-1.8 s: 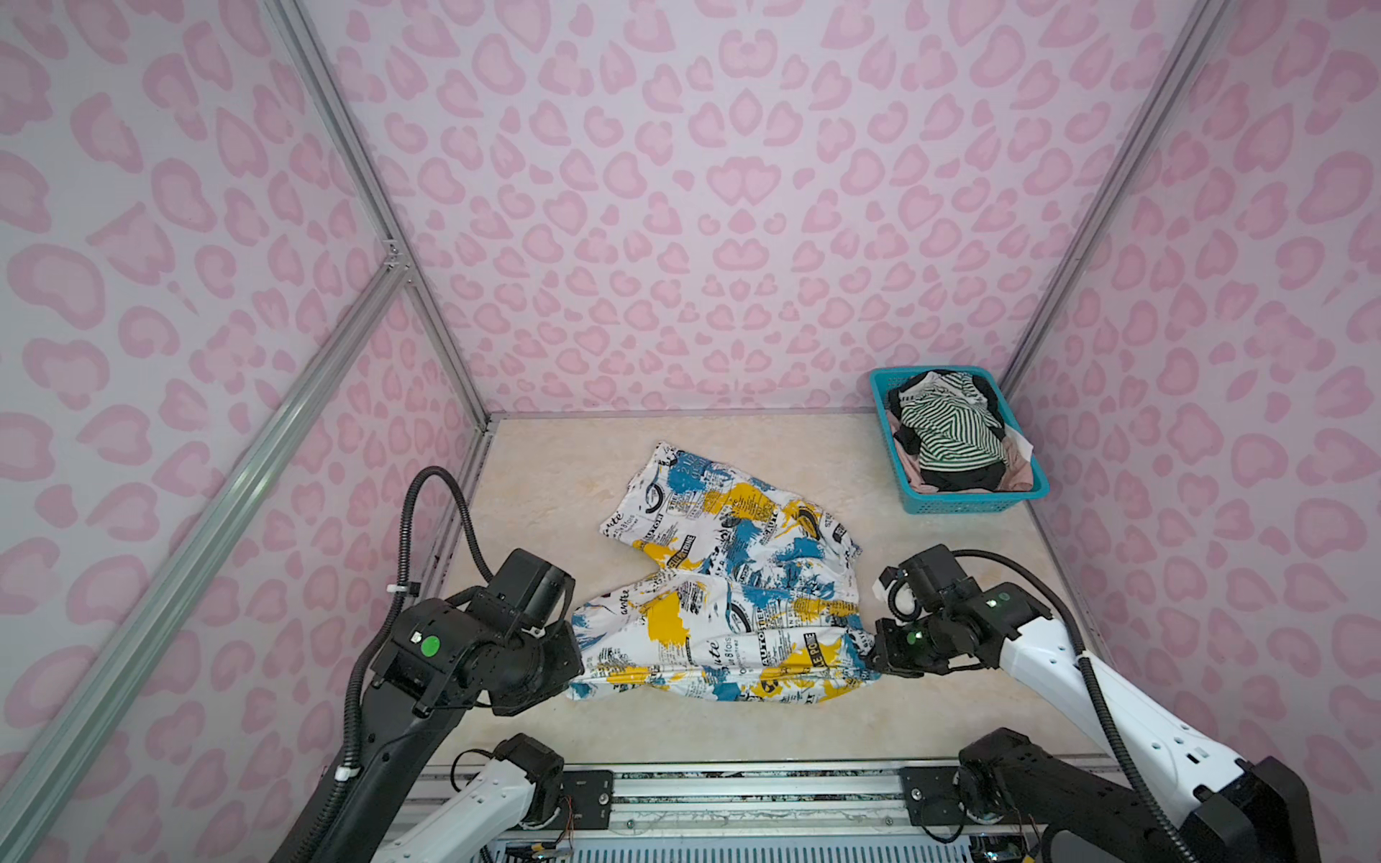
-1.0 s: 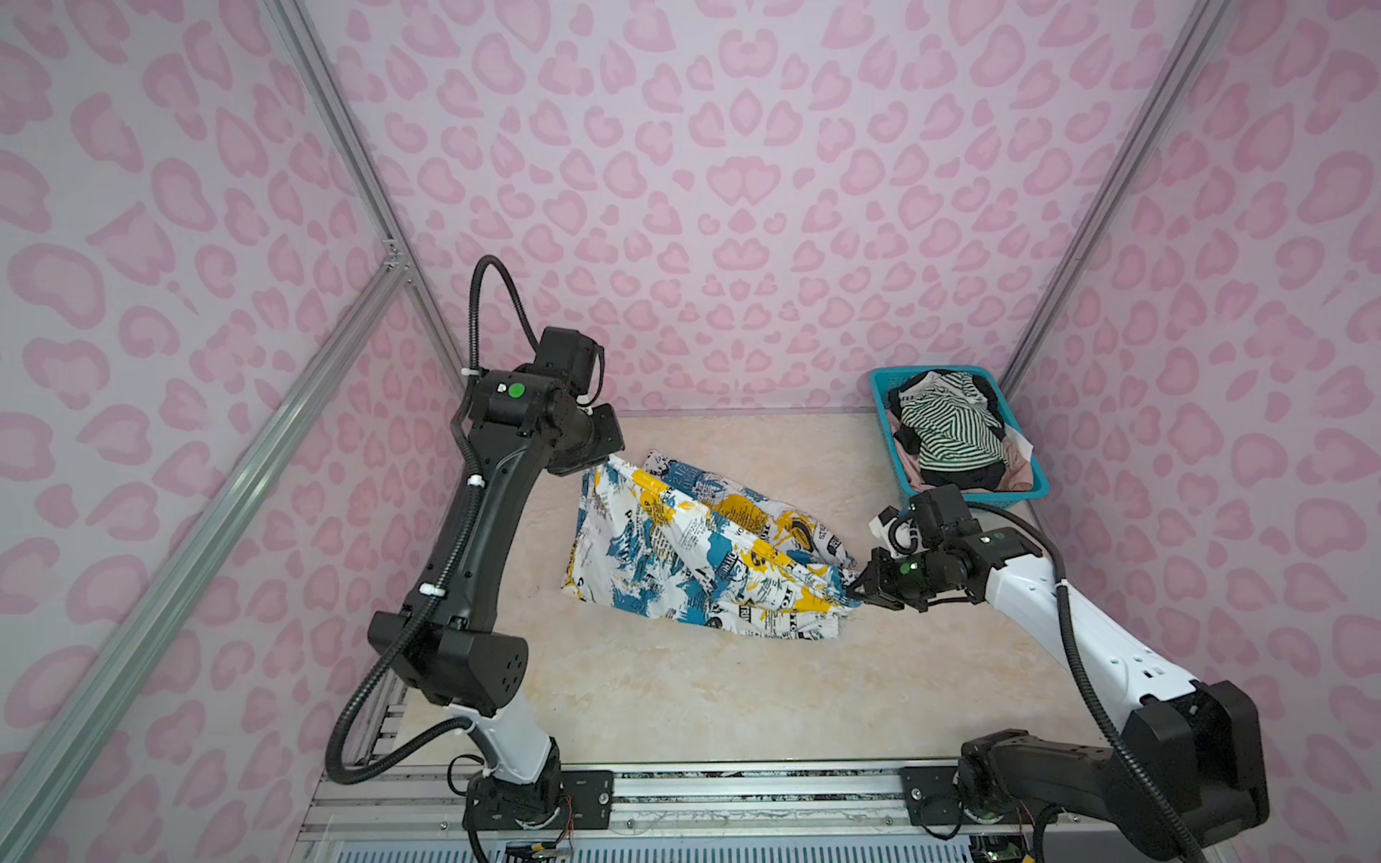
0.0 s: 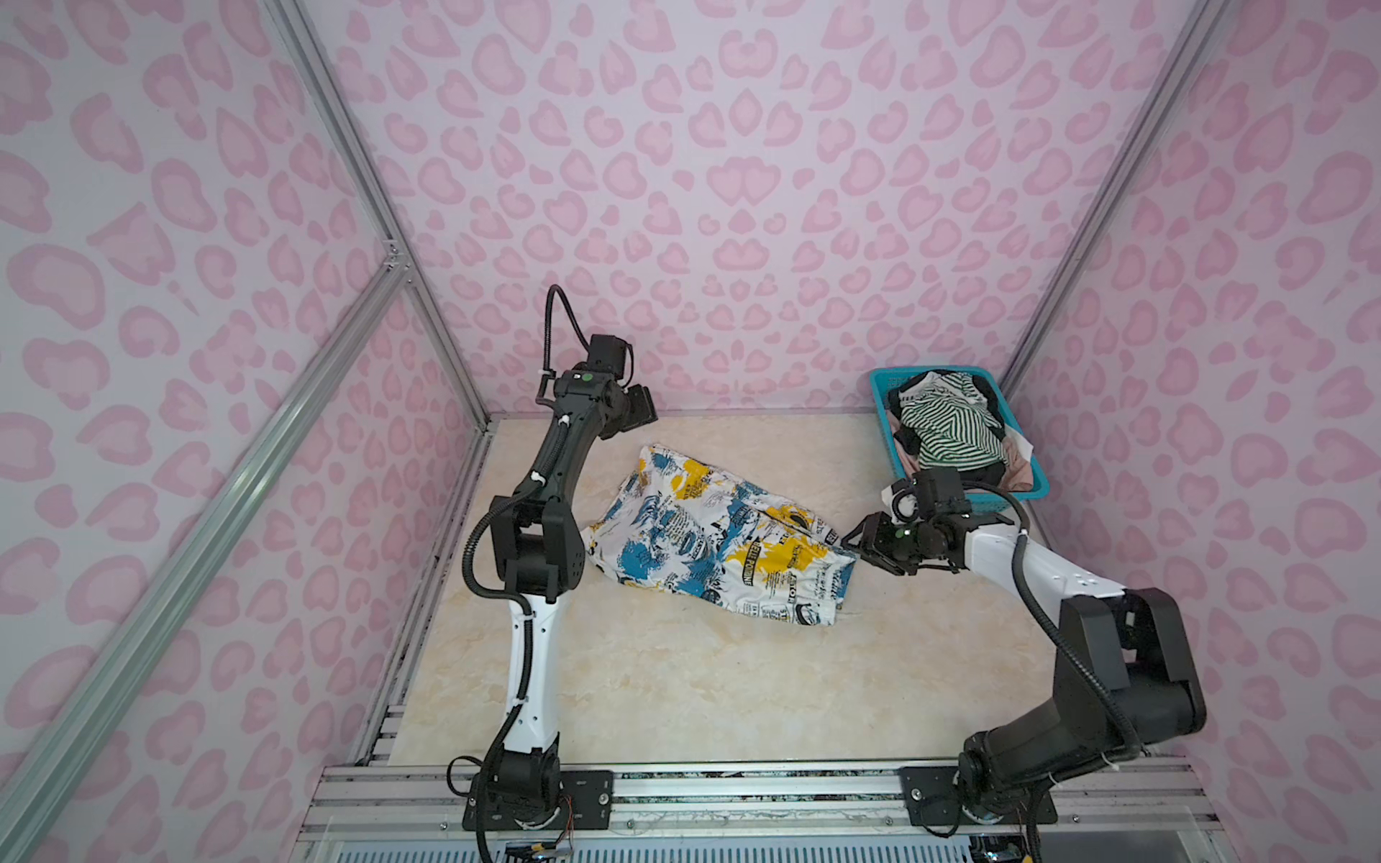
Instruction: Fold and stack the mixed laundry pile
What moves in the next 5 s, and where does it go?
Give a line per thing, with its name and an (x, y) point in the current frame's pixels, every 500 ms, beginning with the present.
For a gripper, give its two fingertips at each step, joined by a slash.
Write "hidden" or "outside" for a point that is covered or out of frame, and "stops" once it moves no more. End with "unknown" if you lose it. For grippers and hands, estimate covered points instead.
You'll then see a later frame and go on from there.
robot's left gripper: (623, 425)/(654, 413) (582, 470)/(617, 455) (568, 517)/(603, 500) (553, 516)/(585, 498) (567, 521)/(596, 502) (583, 543)/(604, 527) (600, 492)/(600, 491) (598, 487)/(606, 479) (587, 497)/(599, 482) (561, 473)/(585, 456) (669, 536)/(683, 532)
robot's right gripper: (843, 541)/(861, 553) (819, 554)/(851, 548) (825, 565)/(841, 556) (833, 533)/(834, 533) (845, 554)/(858, 556) (841, 555)/(861, 553) (814, 581)/(830, 581) (808, 576)/(823, 576) (811, 582)/(825, 582) (813, 634)/(827, 630) (854, 631)/(869, 632)

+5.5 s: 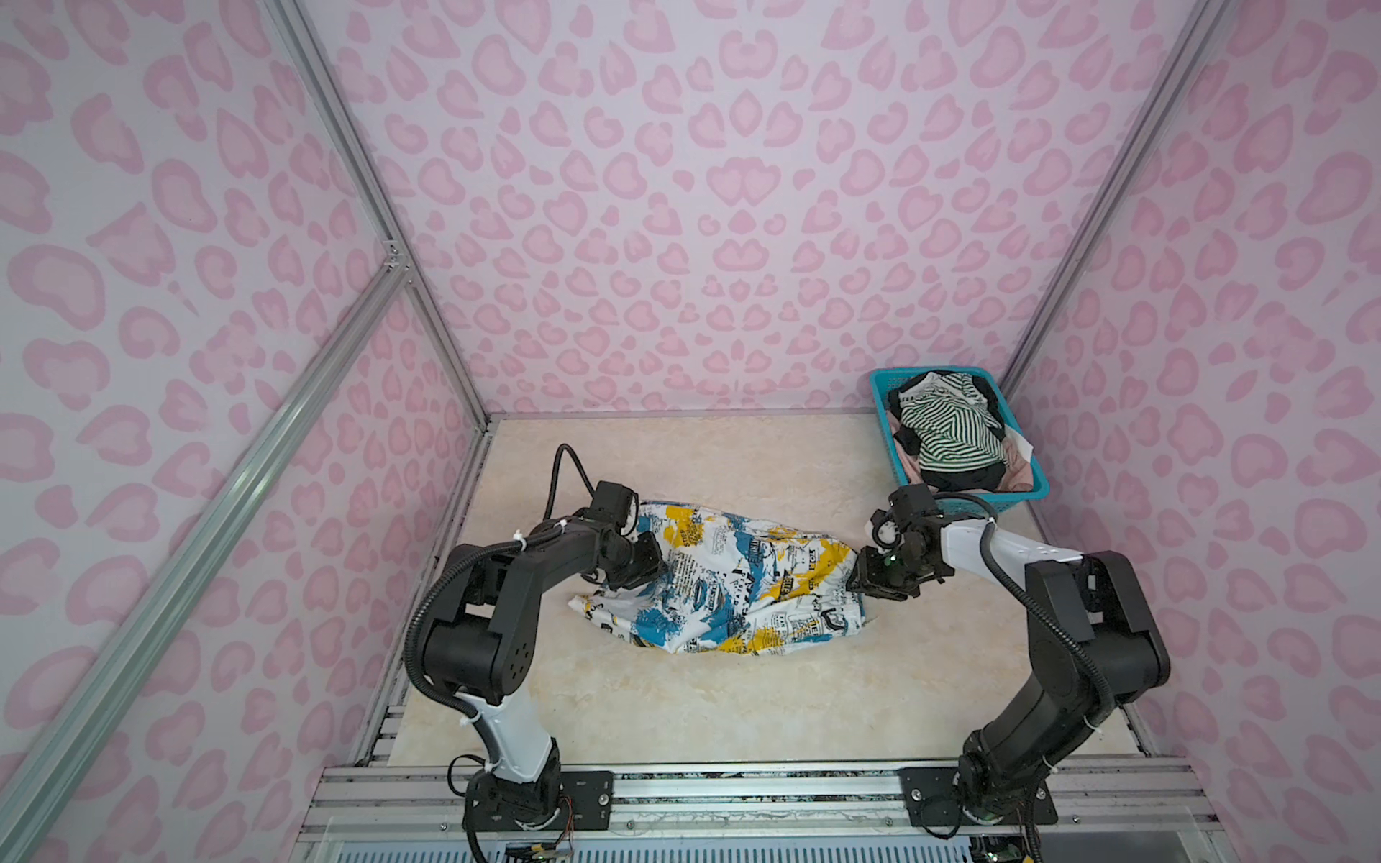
white, blue and yellow printed shorts: (723, 580) (717, 587) (712, 589) (710, 589) (710, 589) (710, 592) (712, 606) (718, 615) (739, 613) (768, 591) (782, 566)
robot's left gripper: (655, 579)/(667, 572) (642, 559)/(655, 552) (700, 570)/(711, 567) (750, 559)/(760, 557) (787, 567)/(796, 567) (785, 587)/(792, 586) (792, 583)/(799, 583) (794, 582)/(800, 582) (770, 558)/(776, 557) (765, 612)/(769, 611) (772, 563)/(776, 562)
robot's right gripper: (848, 586)/(866, 591) (846, 609)/(876, 616) (828, 602)/(850, 615) (846, 615)/(873, 630) (831, 610)/(850, 630) (823, 592)/(838, 612) (827, 569)/(844, 586) (838, 568)/(842, 573) (864, 551)/(865, 551) (878, 551)/(879, 551) (878, 561)/(880, 561)

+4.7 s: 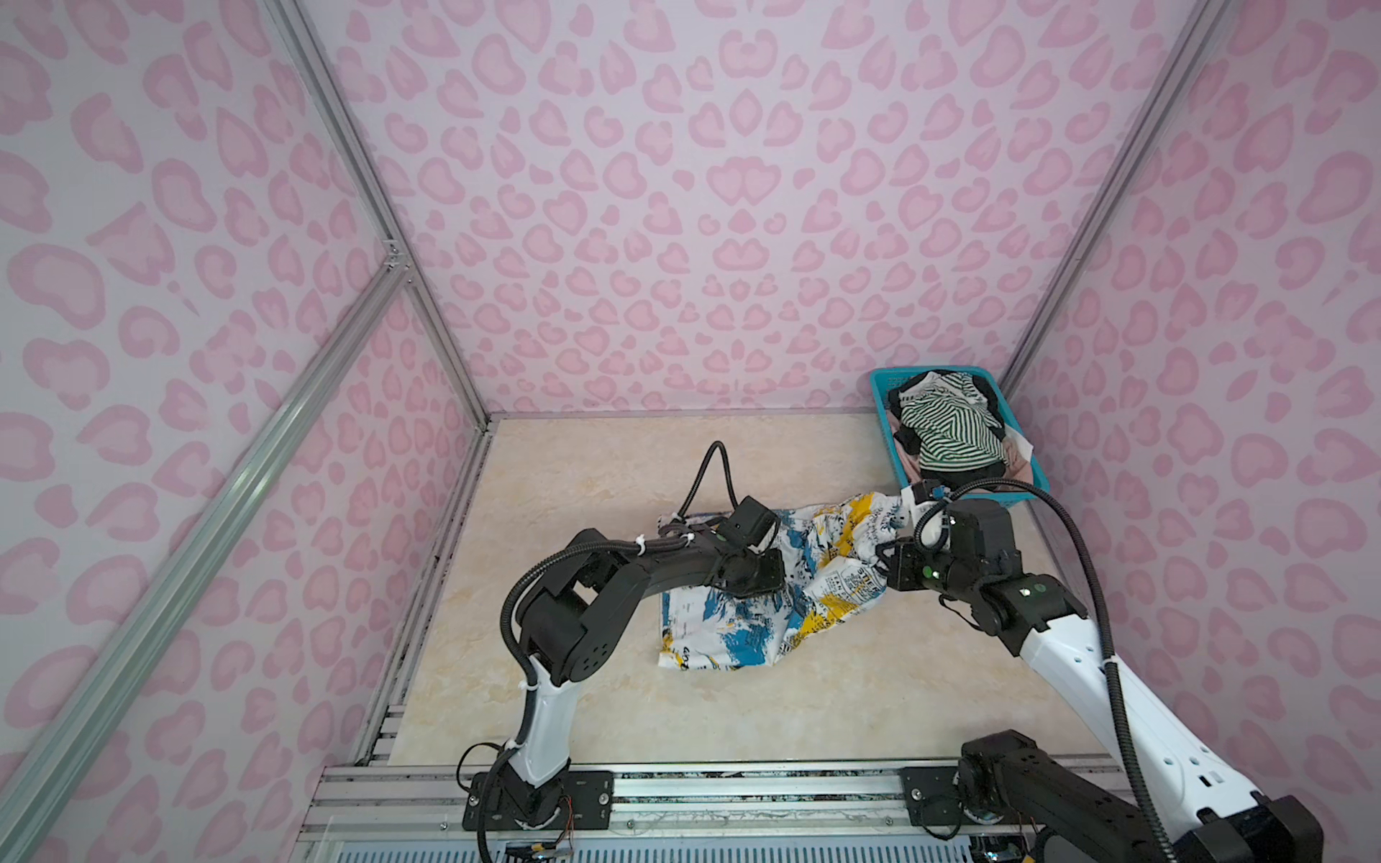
white, blue and yellow printed shorts: (777, 580) (785, 557) (791, 557) (794, 558) (791, 560) (778, 564) (781, 565) (749, 565) (716, 565) (693, 572) (714, 561)
robot's left gripper: (775, 587)/(779, 586) (776, 559)/(780, 558) (808, 588)/(810, 588) (795, 572)/(796, 572) (769, 607)/(770, 607) (787, 644)/(787, 644) (777, 595)/(778, 595) (736, 610)/(737, 610) (718, 576)/(718, 575) (632, 596)/(633, 596) (667, 585)/(668, 585)
robot's right gripper: (878, 549)/(879, 549) (879, 565)/(880, 565) (879, 571)/(880, 571) (880, 589)/(882, 589) (882, 583)/(884, 583) (867, 590)/(869, 590) (872, 590)/(874, 590) (857, 549)/(859, 549) (722, 509)/(723, 508) (719, 526)/(721, 525) (736, 534)/(737, 533)

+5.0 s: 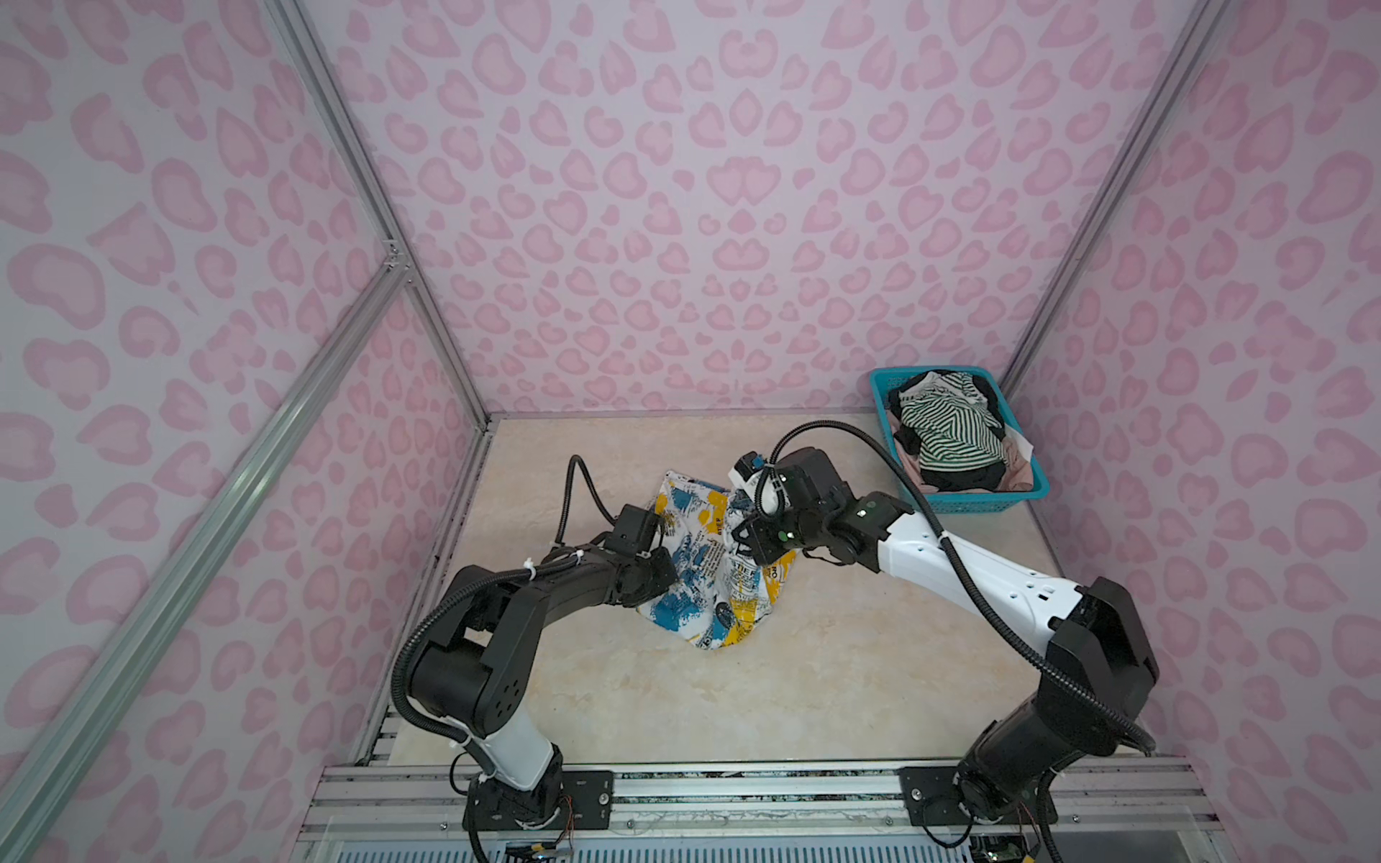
white, blue and yellow printed shorts: (714, 561) (773, 574) (744, 581) (715, 588) (703, 589) (703, 586) (701, 583) (697, 575) (704, 577) (714, 583) (702, 575)
robot's left gripper: (667, 585)/(667, 585) (734, 596)/(734, 596) (695, 602)/(695, 602) (620, 580)/(621, 579) (617, 563)/(618, 563) (635, 560)/(643, 555) (647, 597)/(669, 584) (660, 584)/(664, 581) (646, 534)/(663, 528) (615, 587)/(654, 573) (632, 598)/(657, 586)
robot's right gripper: (736, 534)/(737, 533) (802, 539)/(804, 538) (713, 526)/(714, 525) (656, 566)/(666, 559) (663, 564)/(679, 550) (690, 554)/(697, 552) (711, 525)/(726, 520) (752, 545)/(763, 543) (764, 634)/(777, 632) (785, 593)/(809, 591) (785, 601)/(810, 600)

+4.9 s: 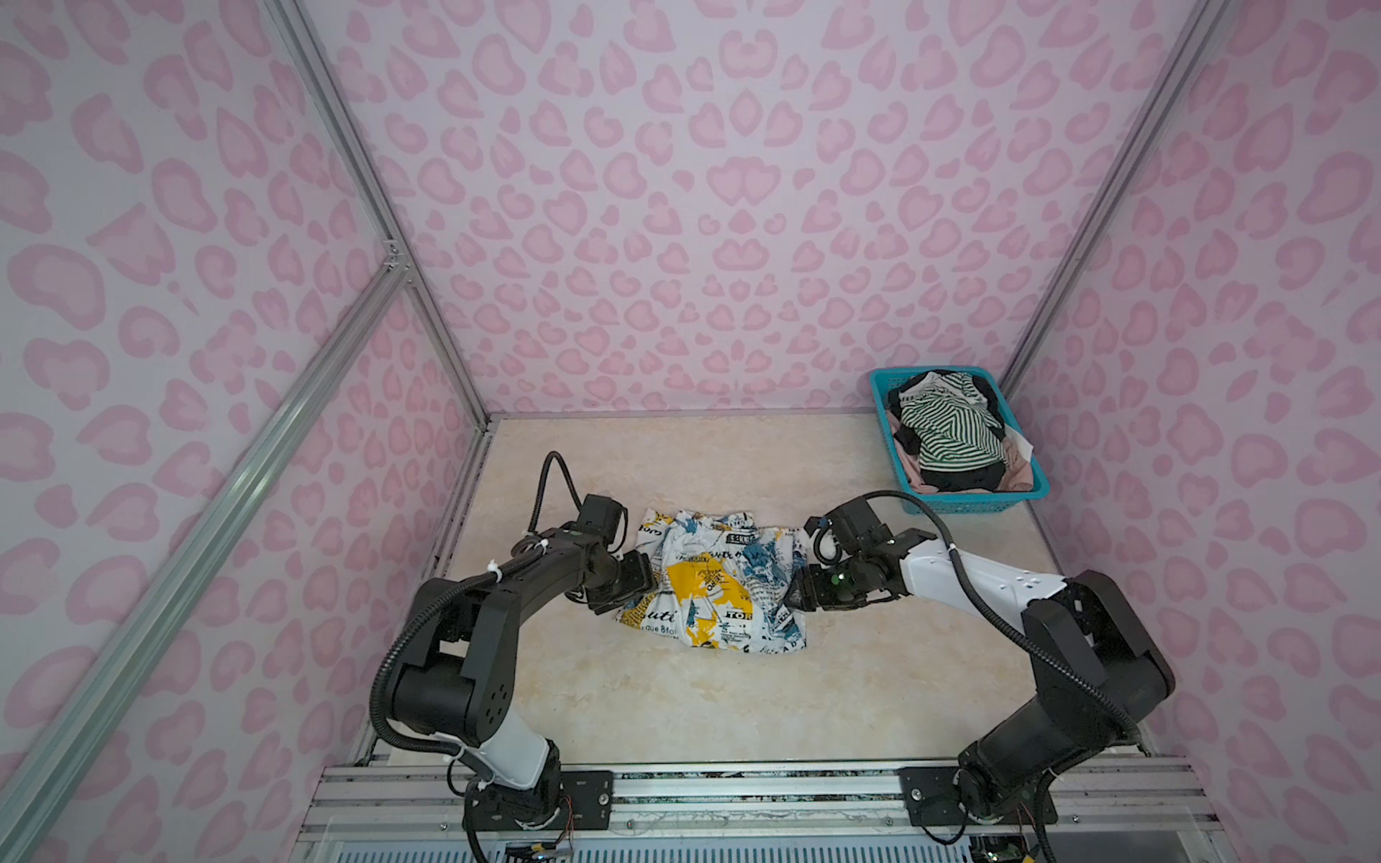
white, blue and yellow printed shorts: (714, 583) (652, 543) (589, 503) (563, 490) (557, 490) (561, 482) (565, 474) (564, 466) stops
robot's left gripper: (626, 600)/(657, 586) (627, 555)/(628, 555) (528, 477)/(529, 477) (500, 493)/(529, 475) (459, 475)/(493, 460) (527, 522)/(552, 508) (547, 514)/(569, 500) (551, 499)/(577, 482) (524, 447)/(557, 425) (549, 531)/(587, 508) (589, 565)/(634, 548)
robot's right gripper: (785, 601)/(811, 601) (790, 581)/(816, 579) (817, 578)/(845, 576) (810, 574)/(837, 573) (810, 580)/(837, 578) (808, 577)/(835, 575) (820, 574)/(847, 572) (832, 567)/(860, 565) (839, 555)/(868, 554) (904, 476)/(937, 483) (918, 415)/(950, 419)

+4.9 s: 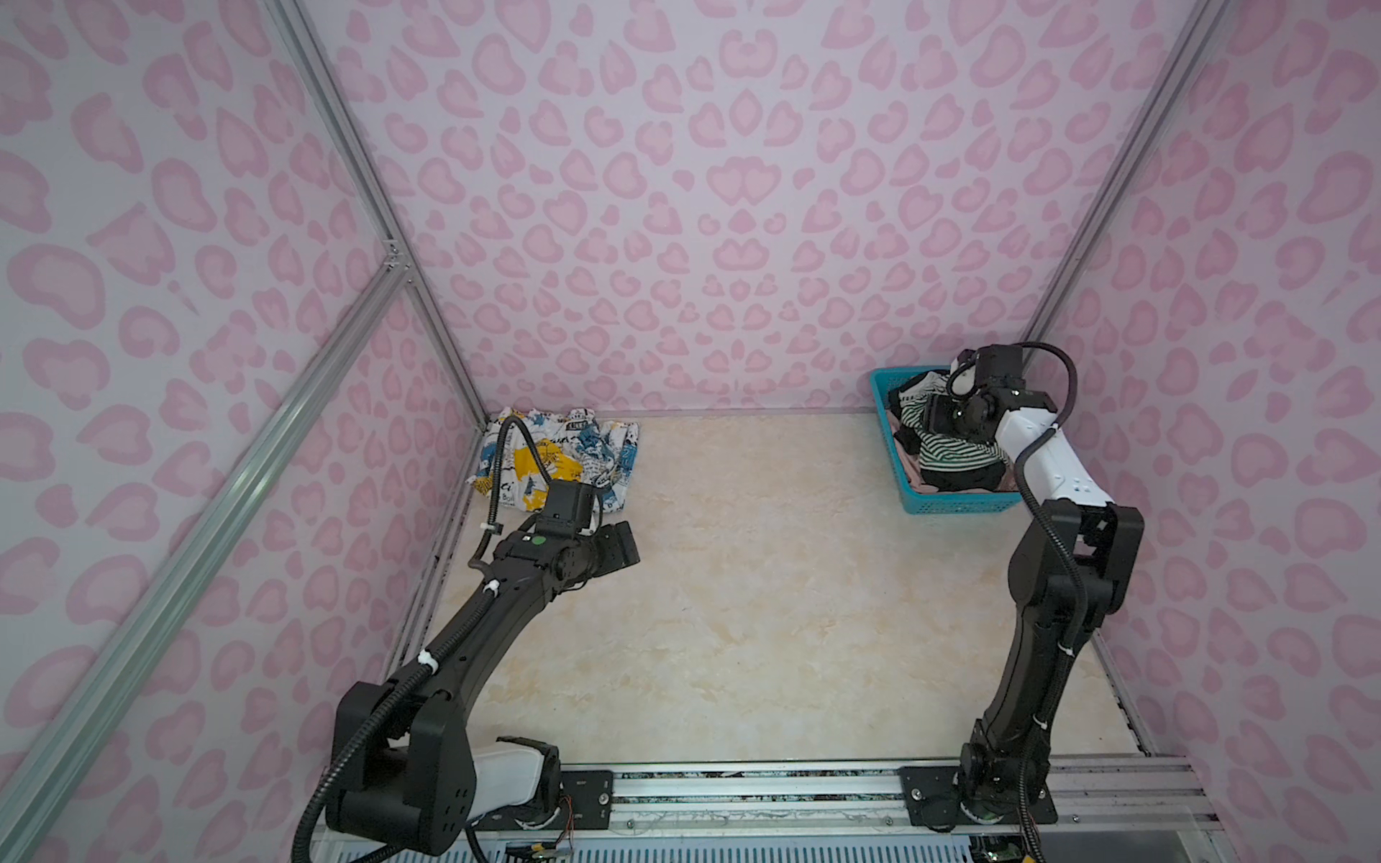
green and white striped garment: (949, 421) (949, 423) (944, 416) (862, 416) (807, 538) (792, 589) (792, 589) (790, 598) (788, 609) (794, 612) (824, 563)
robot's left gripper: (588, 562)/(633, 546) (585, 574)/(631, 557) (587, 573)/(632, 556) (590, 562)/(634, 545) (596, 553)/(639, 537) (656, 579)/(686, 571) (721, 523)/(751, 517) (768, 527)/(801, 529) (777, 535)/(805, 534) (764, 533)/(764, 533) (731, 478)/(731, 478)
robot's right gripper: (920, 417)/(952, 422) (921, 428)/(934, 429) (952, 392)/(953, 392) (880, 371)/(881, 370) (788, 564)/(803, 559) (794, 594)/(816, 588) (813, 564)/(838, 567) (824, 584)/(828, 585) (827, 604)/(828, 604) (844, 604)/(845, 604) (871, 524)/(872, 524)

